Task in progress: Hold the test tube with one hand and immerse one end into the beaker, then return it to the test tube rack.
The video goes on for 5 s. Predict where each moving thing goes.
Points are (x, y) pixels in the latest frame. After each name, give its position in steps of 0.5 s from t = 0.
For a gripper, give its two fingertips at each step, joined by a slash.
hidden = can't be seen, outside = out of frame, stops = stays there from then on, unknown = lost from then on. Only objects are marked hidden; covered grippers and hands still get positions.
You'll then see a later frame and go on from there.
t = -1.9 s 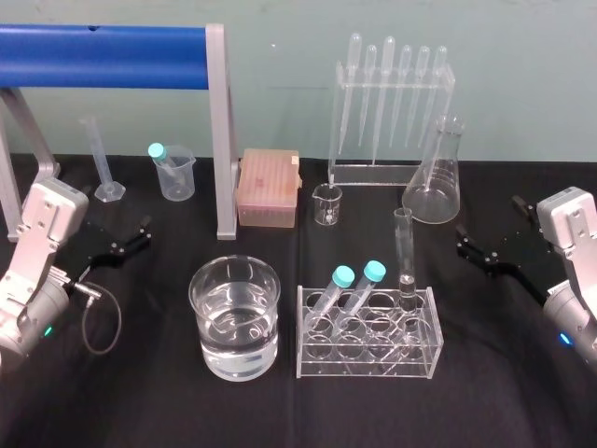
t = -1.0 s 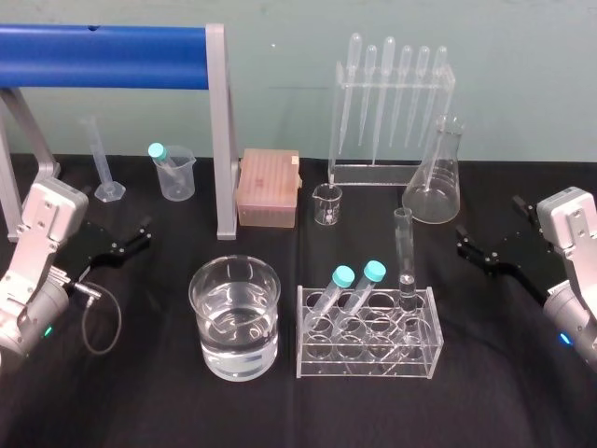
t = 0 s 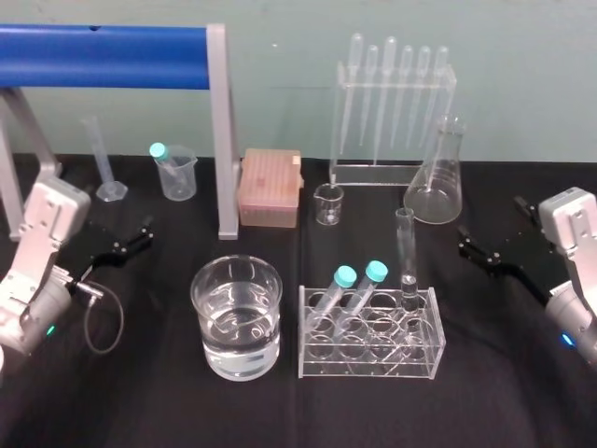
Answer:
robot's right gripper: (458, 225)/(511, 200) (462, 171)/(519, 143) (429, 165)/(475, 124) (390, 201)/(428, 161) (373, 224)/(408, 189) (366, 239)/(400, 204) (365, 244)/(399, 208) (368, 241)/(403, 206) (368, 240)/(403, 206) (374, 233)/(396, 211) (383, 227)/(391, 219)

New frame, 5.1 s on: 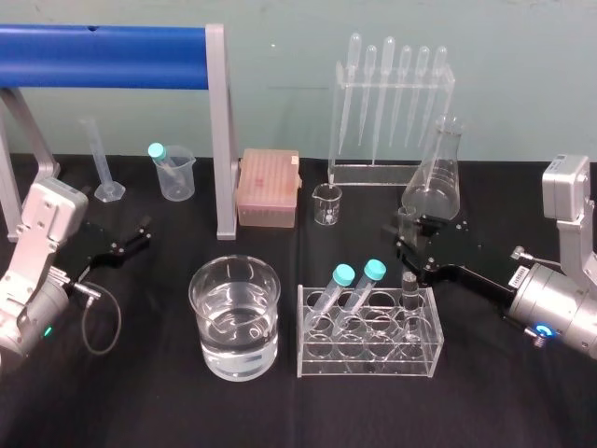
glass test tube: (409, 272) (410, 265) (420, 225) (418, 195) (417, 189) (417, 189) (413, 185) (409, 179) (387, 169) (311, 169) (252, 206)
robot's right gripper: (383, 227)/(391, 218) (384, 223)/(392, 215) (402, 174)/(411, 167) (409, 134)/(418, 127) (404, 139)/(413, 132) (404, 140)/(413, 133) (404, 140)/(413, 133) (404, 140)/(413, 133) (380, 112)/(388, 103) (274, 105)/(279, 93) (226, 154)/(229, 140)

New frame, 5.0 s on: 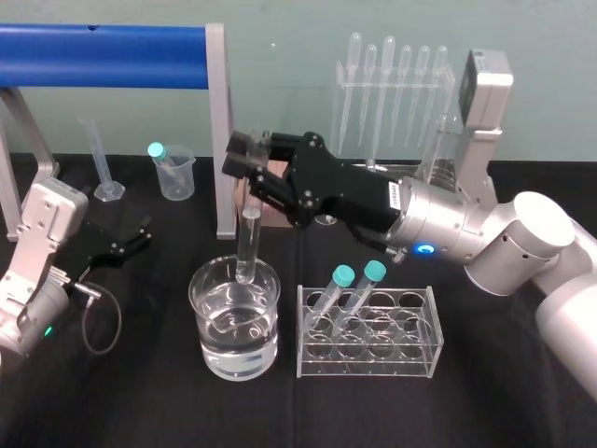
glass test tube: (252, 206) (232, 234) (227, 251) (228, 262) stops
robot's right gripper: (226, 154)/(229, 140) (199, 191)/(203, 178) (189, 211)/(193, 199) (189, 229)/(193, 216) (192, 234)/(196, 221) stops

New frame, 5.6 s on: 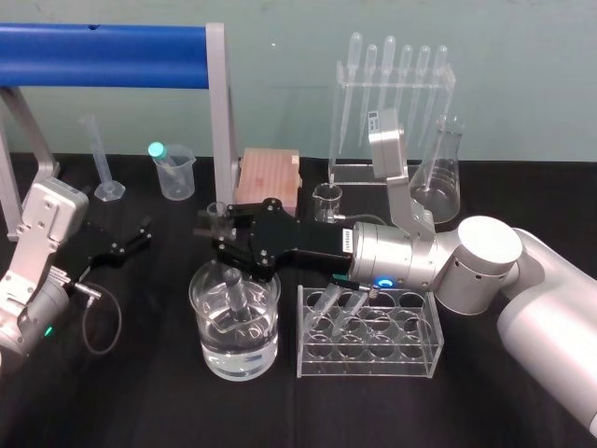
glass test tube: (230, 265) (230, 265) (230, 265) (230, 265) (230, 265) (230, 265) (230, 265) (230, 265) (230, 265) (239, 231) (250, 189)
robot's right gripper: (192, 233)/(196, 221) (192, 233)/(196, 221) (192, 233)/(196, 221) (192, 233)/(196, 221) (192, 233)/(196, 221) (192, 233)/(196, 221) (192, 233)/(196, 221) (192, 233)/(196, 221) (192, 233)/(196, 221) (193, 228)/(196, 216) (225, 144)/(229, 132)

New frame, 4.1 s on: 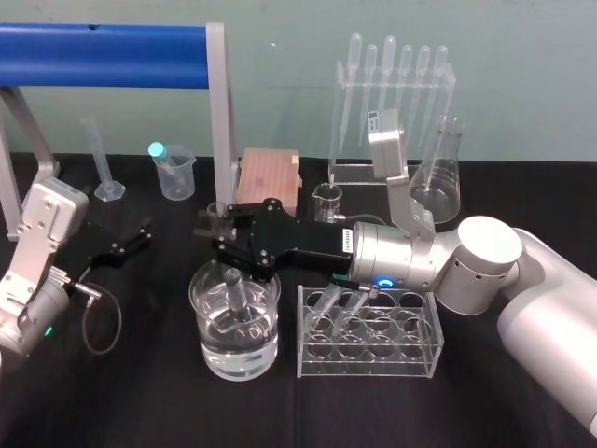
glass test tube: (230, 265) (241, 223) (271, 184) (375, 164) (442, 169) (447, 209) (432, 229) (420, 246) (415, 260) (414, 270) (414, 272)
robot's right gripper: (192, 233)/(196, 221) (195, 220)/(198, 208) (241, 120)/(245, 107) (381, 61)/(389, 49) (433, 113)/(441, 104) (427, 161)/(435, 152) (404, 186)/(411, 177) (398, 198)/(405, 189) (390, 215)/(397, 206) (387, 223)/(393, 215) (387, 222)/(394, 214)

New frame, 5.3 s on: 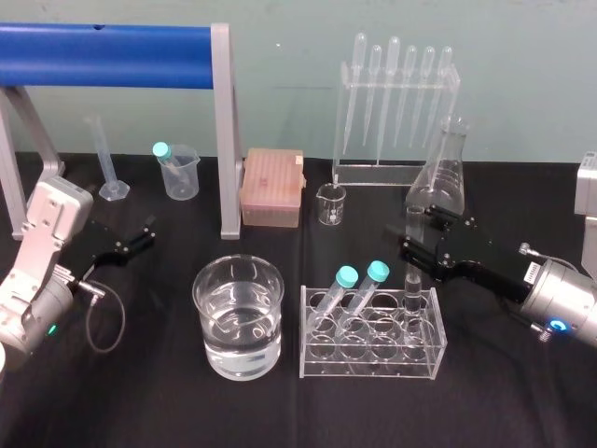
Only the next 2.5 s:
robot's right gripper: (381, 226)/(396, 208) (376, 234)/(402, 201) (391, 179)/(427, 141) (447, 153)/(496, 132) (430, 206)/(474, 190) (431, 204)/(476, 187)

